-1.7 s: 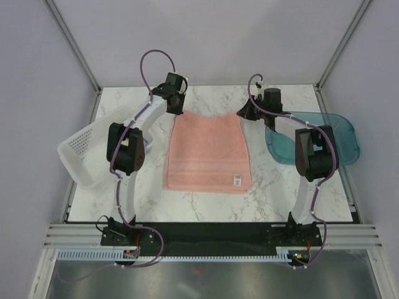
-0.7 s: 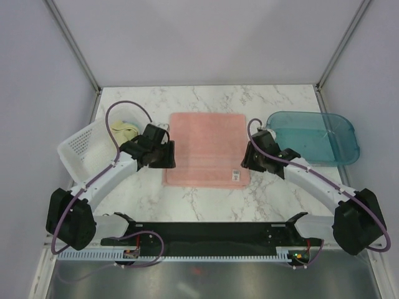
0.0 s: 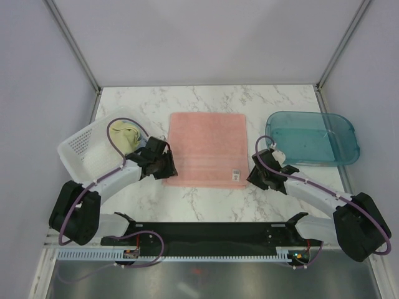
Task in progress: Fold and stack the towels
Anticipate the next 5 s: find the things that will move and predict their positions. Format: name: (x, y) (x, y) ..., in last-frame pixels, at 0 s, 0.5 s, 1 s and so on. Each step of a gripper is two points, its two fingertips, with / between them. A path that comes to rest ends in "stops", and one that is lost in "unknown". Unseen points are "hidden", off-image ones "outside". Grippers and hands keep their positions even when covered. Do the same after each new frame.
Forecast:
pink towel: (207, 150) (207, 150) (207, 150) (207, 150) (207, 150) (207, 150) (207, 151) (206, 151) (203, 154) (202, 156) (200, 158)
robot's left gripper: (169, 176)/(177, 174) (168, 177)/(176, 174) (166, 180)/(173, 178) (166, 180)/(173, 178) (169, 180)/(171, 179) (168, 181)/(172, 180) (170, 177)/(170, 177) (167, 171)/(167, 171) (163, 177)/(163, 177) (156, 179)/(156, 179) (157, 187)/(157, 187)
robot's right gripper: (248, 179)/(253, 182) (248, 179)/(253, 182) (248, 178)/(253, 181) (249, 178)/(249, 178) (249, 179)/(249, 179) (249, 179)/(249, 179) (249, 178)/(249, 178) (243, 173)/(243, 173) (242, 181)/(242, 181) (238, 181)/(238, 181) (237, 189)/(237, 189)

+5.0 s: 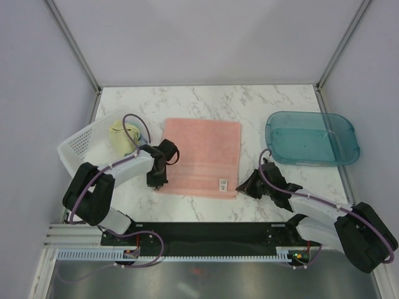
pink towel: (199, 158) (209, 158) (211, 158) (208, 163) (207, 163) (205, 165) stops
robot's left gripper: (157, 188)/(157, 188) (175, 192)/(175, 192) (175, 177)/(175, 177) (167, 196)/(167, 196) (167, 183)/(167, 183) (161, 198)/(161, 198) (161, 198)/(162, 198) (168, 200)/(168, 200) (162, 180)/(171, 179) (167, 190)/(174, 190) (162, 194)/(168, 194)
robot's right gripper: (237, 189)/(237, 189) (255, 183)/(255, 183) (250, 178)/(250, 178) (249, 193)/(249, 193) (244, 187)/(244, 187) (243, 191)/(243, 191) (246, 193)/(250, 196) (251, 200)/(254, 201) (251, 194)/(253, 195) (238, 200)/(239, 200) (239, 199)/(240, 199)

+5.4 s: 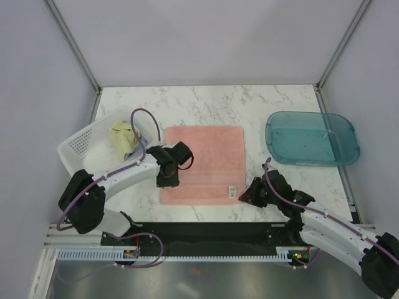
pink towel: (204, 166) (205, 166) (206, 167) (206, 167) (206, 167) (206, 167) (206, 167) (206, 167) (204, 161) (205, 155) (206, 157)
robot's left gripper: (164, 186)/(171, 186) (168, 195)/(176, 194) (185, 155)/(194, 155) (175, 111)/(182, 113) (171, 118)/(177, 119) (169, 125)/(174, 127) (165, 127)/(171, 129) (165, 131)/(170, 132) (170, 123)/(170, 123) (173, 117)/(173, 117) (169, 120)/(169, 120)
robot's right gripper: (239, 199)/(241, 200) (239, 196)/(241, 197) (241, 175)/(249, 176) (239, 104)/(247, 101) (240, 120)/(244, 118) (239, 128)/(243, 126) (238, 128)/(241, 127) (238, 128)/(240, 127) (239, 124)/(239, 124) (244, 113)/(244, 113) (248, 120)/(248, 120)

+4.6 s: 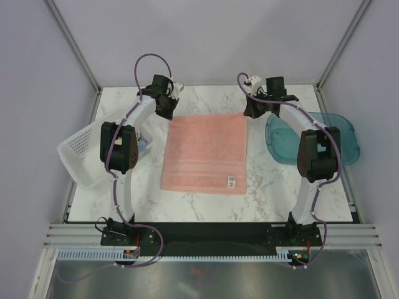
pink towel: (205, 154) (206, 158) (205, 165) (206, 171) (206, 173) (206, 174) (206, 176) (206, 176) (207, 176) (211, 171) (212, 171)
robot's left gripper: (172, 118)/(172, 118) (169, 123)/(169, 123) (163, 136)/(163, 136) (165, 153)/(165, 153) (165, 160)/(165, 160) (163, 167)/(163, 167) (160, 171)/(166, 175) (162, 164)/(171, 167) (158, 178)/(168, 178) (166, 181)/(175, 179) (164, 173)/(176, 171)
robot's right gripper: (245, 113)/(245, 113) (247, 124)/(247, 124) (248, 146)/(248, 146) (250, 168)/(250, 168) (248, 175)/(248, 175) (248, 183)/(248, 183) (247, 192)/(249, 192) (247, 178)/(252, 180) (246, 177)/(252, 181) (250, 161)/(256, 163) (250, 171)/(256, 173)

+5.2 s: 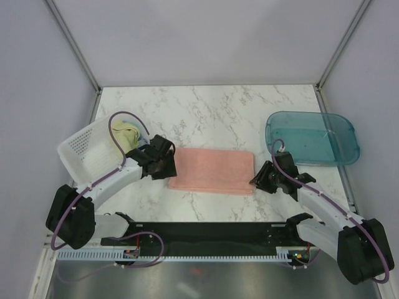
pink towel: (212, 171) (212, 171) (212, 171) (211, 172) (210, 174) stops
robot's left gripper: (165, 177)/(175, 175) (169, 180)/(177, 179) (170, 181)/(176, 180) (171, 177)/(171, 177) (169, 174)/(169, 174) (164, 184)/(164, 184) (162, 186)/(162, 186) (163, 164)/(170, 163) (166, 182)/(173, 181) stops
robot's right gripper: (250, 182)/(256, 186) (250, 184)/(256, 188) (255, 186)/(255, 186) (254, 183)/(254, 183) (252, 176)/(252, 176) (249, 201)/(249, 201) (249, 199)/(249, 199) (246, 184)/(257, 191) (240, 176)/(253, 181) (240, 177)/(250, 180) (239, 176)/(247, 178)

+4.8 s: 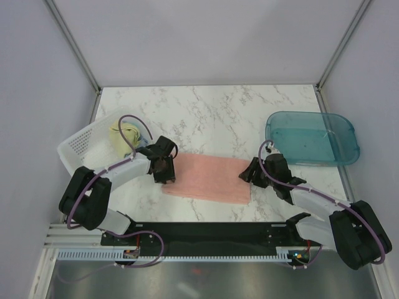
pink towel: (208, 178) (212, 175) (229, 159) (259, 140) (284, 130) (300, 131) (314, 134) stops
yellow towel: (125, 137) (125, 137) (125, 137) (125, 137) (125, 137) (125, 137) (125, 137) (125, 137) (125, 139) (121, 134) (117, 128)
robot's left gripper: (166, 182)/(174, 181) (170, 181)/(178, 179) (167, 144)/(179, 142) (160, 156)/(172, 154) (161, 157)/(173, 156) (164, 159)/(177, 158) (167, 153)/(180, 152) (165, 147)/(177, 145) (117, 130)/(130, 124) (121, 141)/(121, 141) (101, 105)/(101, 105)
robot's right gripper: (240, 176)/(248, 179) (247, 178)/(247, 178) (258, 144)/(258, 144) (289, 123)/(289, 123) (322, 123)/(322, 123) (344, 126)/(344, 126) (342, 118)/(349, 118) (315, 92)/(337, 94) (247, 112)/(266, 115) (245, 107)/(263, 109) (245, 108)/(264, 109)

